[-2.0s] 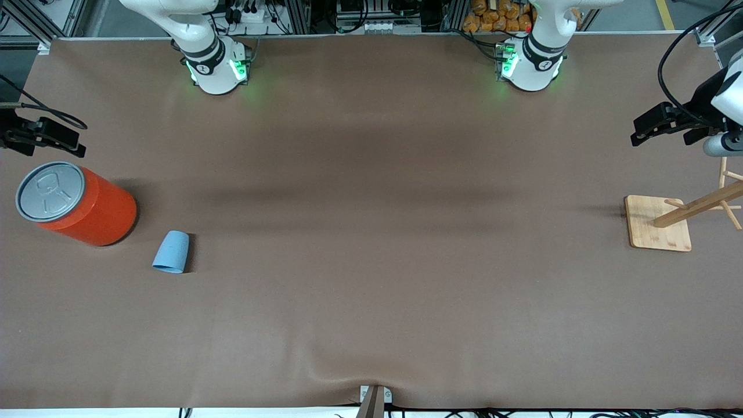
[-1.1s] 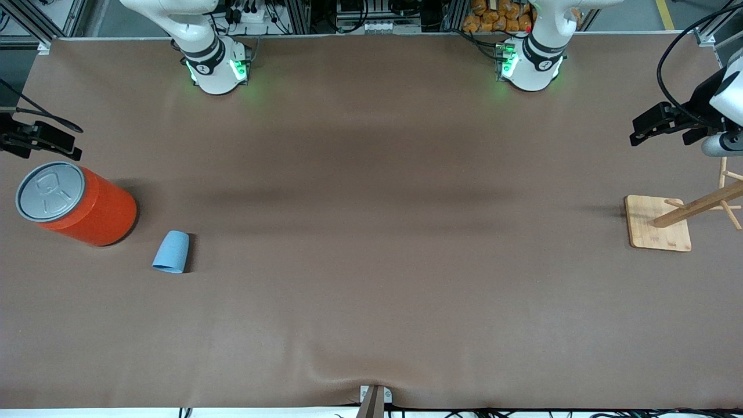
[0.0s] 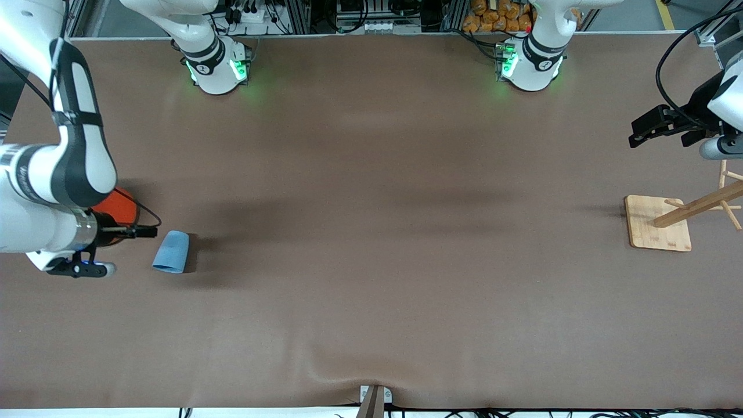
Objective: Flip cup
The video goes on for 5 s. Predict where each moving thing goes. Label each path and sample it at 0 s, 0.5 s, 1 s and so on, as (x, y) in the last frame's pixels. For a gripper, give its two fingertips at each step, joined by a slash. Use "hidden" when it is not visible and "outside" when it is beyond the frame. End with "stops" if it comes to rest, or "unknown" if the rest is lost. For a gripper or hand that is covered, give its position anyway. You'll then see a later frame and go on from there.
light blue cup: (172, 252) (172, 252) (172, 252) (172, 252) (169, 256) (157, 258) (217, 250) (304, 231) (337, 225) (351, 223) (359, 224)
robot's left gripper: (632, 144)/(680, 142) (632, 145)/(680, 143) (632, 145)/(680, 143) (630, 146)/(678, 144) (628, 146)/(675, 145) (626, 147)/(673, 146) (625, 147)/(672, 146) (624, 149)/(670, 147) (617, 152)/(662, 151) stops
robot's right gripper: (119, 230)/(154, 232) (139, 253)/(171, 254) (156, 255)/(185, 255) (160, 254)/(189, 254) (158, 261)/(183, 257) (142, 262)/(166, 246) (200, 264)/(214, 238) (301, 247)/(305, 220) (342, 237)/(342, 213) (355, 236)/(354, 214) (361, 239)/(358, 213)

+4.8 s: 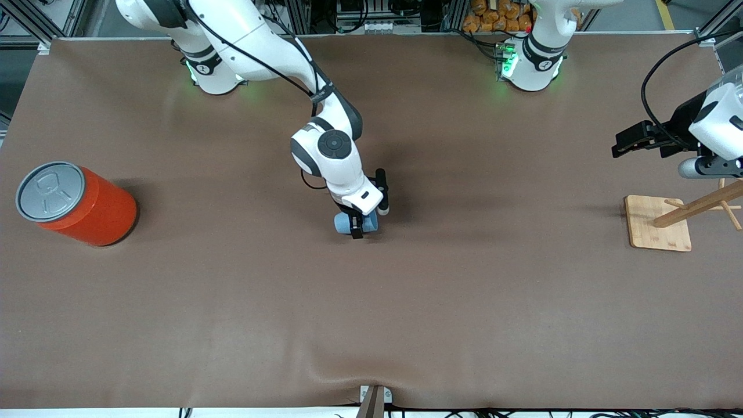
robot's left gripper: (615, 154)/(659, 153) (615, 154)/(659, 154) (585, 162)/(623, 164) (536, 195)/(563, 196) (465, 217)/(485, 219) (428, 227)/(440, 227) (394, 229)/(409, 228) (382, 228)/(395, 226) (376, 226)/(388, 224) (369, 224)/(381, 222) (366, 228)/(378, 226)
robot's right gripper: (359, 235)/(358, 213) (361, 241)/(359, 214) (355, 235)/(359, 207) (333, 220)/(345, 191) (281, 220)/(305, 191) (194, 213)/(232, 193) (125, 202)/(165, 191) (66, 172)/(106, 169) (48, 155)/(87, 154) (84, 176)/(123, 178) (72, 174)/(109, 175)

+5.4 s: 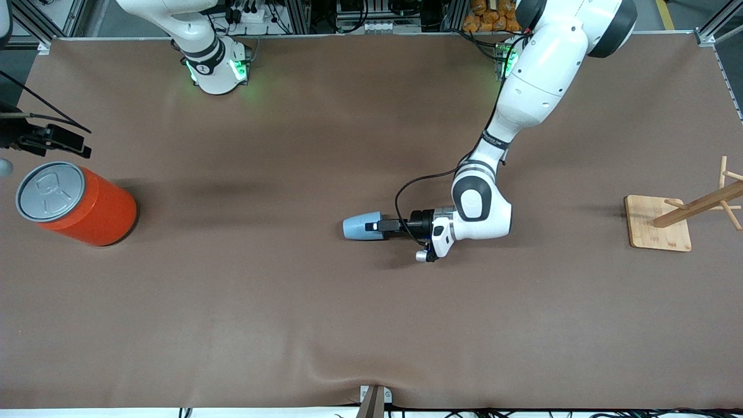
light blue cup: (365, 226) (365, 226) (366, 227) (369, 227) (405, 229) (499, 232) (540, 228) (541, 220) stops
robot's left gripper: (365, 228)/(376, 228) (363, 225)/(371, 225) (365, 227)/(366, 227) (366, 234)/(367, 234) (388, 228)/(389, 228) (491, 228)/(493, 228) (534, 225)/(536, 225) (527, 217)/(529, 217) (522, 220)/(546, 221) (525, 213)/(561, 214) (549, 219)/(590, 219)
robot's right gripper: (47, 153)/(88, 154) (50, 153)/(92, 154) (36, 147)/(81, 149) (38, 148)/(83, 149) (43, 148)/(88, 151) (37, 147)/(83, 150) (21, 145)/(68, 150) (22, 145)/(68, 149) (20, 144)/(66, 149) (21, 145)/(67, 150) (26, 146)/(72, 152)

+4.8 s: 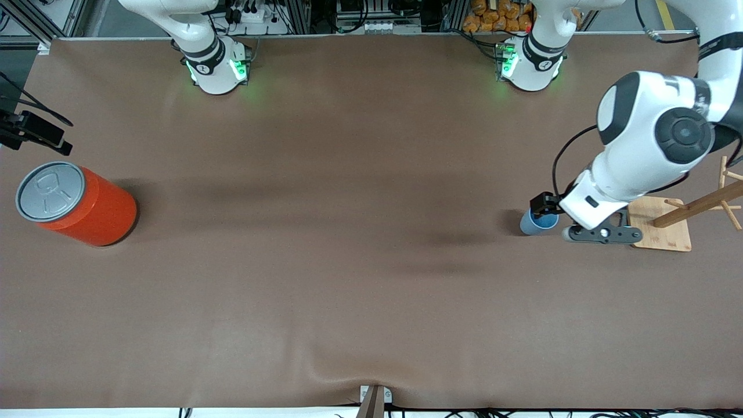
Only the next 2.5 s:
robot's left gripper: (537, 216)/(577, 217) (577, 223)/(619, 221) (607, 187)/(654, 185) (630, 147)/(680, 144) (664, 149)/(715, 148) (657, 147)/(707, 146)

